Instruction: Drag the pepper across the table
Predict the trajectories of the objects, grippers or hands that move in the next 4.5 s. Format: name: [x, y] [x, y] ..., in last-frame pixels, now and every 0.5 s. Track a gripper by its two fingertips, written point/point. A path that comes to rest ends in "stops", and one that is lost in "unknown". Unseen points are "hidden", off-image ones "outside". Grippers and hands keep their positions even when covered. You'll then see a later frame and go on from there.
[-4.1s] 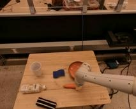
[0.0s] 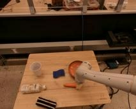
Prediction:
orange pepper: [72, 85] [72, 85] [72, 85] [72, 85] [71, 86] [67, 89] [63, 92] [59, 93] [58, 90] [57, 87]
robot's right gripper: [76, 83]/[76, 82] [77, 85]/[76, 81] [76, 83]/[76, 82] [76, 83]/[76, 82] [76, 84]/[75, 83] [68, 93]/[67, 92] [66, 93]/[66, 92] [64, 90]/[64, 89] [62, 87]/[62, 87] [61, 85]/[61, 84]

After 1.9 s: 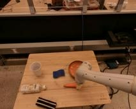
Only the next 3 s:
orange pepper: [72, 85] [68, 88] [64, 91] [59, 94] [59, 91] [58, 88] [57, 86]
robot's right gripper: [76, 83]/[76, 83] [69, 92]/[69, 91] [66, 93]/[66, 92] [64, 90]/[64, 89] [63, 88]/[62, 87] [61, 86]/[61, 85] [61, 83]/[61, 82]

